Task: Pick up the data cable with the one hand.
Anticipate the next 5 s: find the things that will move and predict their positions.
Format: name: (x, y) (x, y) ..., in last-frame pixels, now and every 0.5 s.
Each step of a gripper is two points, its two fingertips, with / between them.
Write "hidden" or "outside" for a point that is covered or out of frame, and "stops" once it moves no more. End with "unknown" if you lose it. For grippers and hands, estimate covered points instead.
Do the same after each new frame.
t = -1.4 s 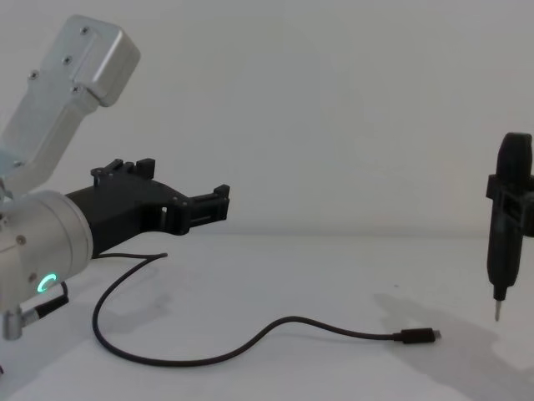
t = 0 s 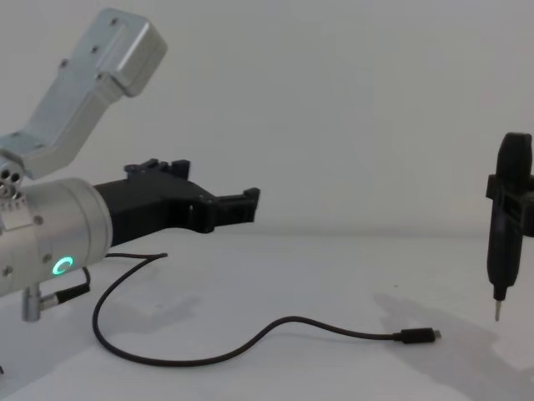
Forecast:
black data cable: (213, 360) (213, 360) (213, 360) (213, 360) (213, 360) (213, 360) (213, 360) (212, 358) (211, 355) (213, 349) (226, 327)
black voltage tester pen: (508, 216) (508, 216) (508, 216) (508, 216) (508, 216) (508, 216) (508, 216) (508, 213) (508, 210) (506, 193) (501, 127)
left gripper: (253, 201)/(183, 170) (294, 224)/(233, 190) (320, 265)/(272, 225) (321, 306)/(282, 262) (325, 322)/(288, 278) (322, 341)/(285, 297) (320, 345)/(286, 307) (313, 336)/(289, 308) (307, 327)/(292, 309) (307, 314)/(299, 304) (328, 290)/(322, 279)
right gripper: (503, 195)/(492, 186) (503, 195)/(492, 186) (503, 195)/(492, 186) (503, 195)/(492, 186) (503, 195)/(492, 186) (503, 195)/(492, 186) (503, 195)/(492, 186) (503, 192)/(492, 184) (503, 189)/(492, 181) (502, 171)/(491, 163) (499, 101)/(488, 94)

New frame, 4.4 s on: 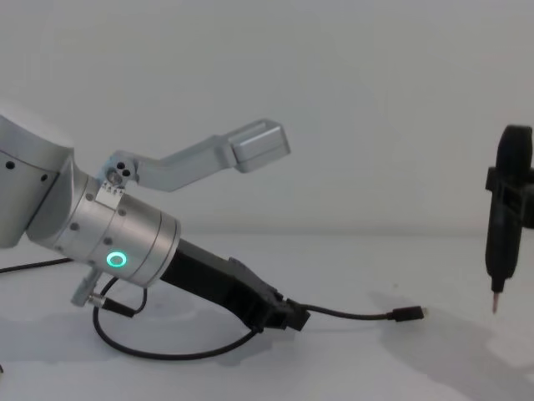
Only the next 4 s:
black data cable: (210, 353) (224, 329) (234, 317) (238, 313) stops
black voltage tester pen: (507, 208) (501, 132) (500, 106) (513, 131) (515, 140) (517, 148) (517, 155) (511, 157) (508, 157)
left gripper: (302, 320)/(295, 310) (325, 292)/(319, 282) (340, 278)/(333, 267) (344, 274)/(337, 263) stops
right gripper: (502, 187)/(491, 179) (499, 106)/(488, 99) (500, 79)/(489, 73) (511, 104)/(501, 98) (513, 114)/(502, 107) (514, 124)/(504, 117) (514, 131)/(503, 124) (505, 132)/(494, 125) (501, 132)/(491, 125)

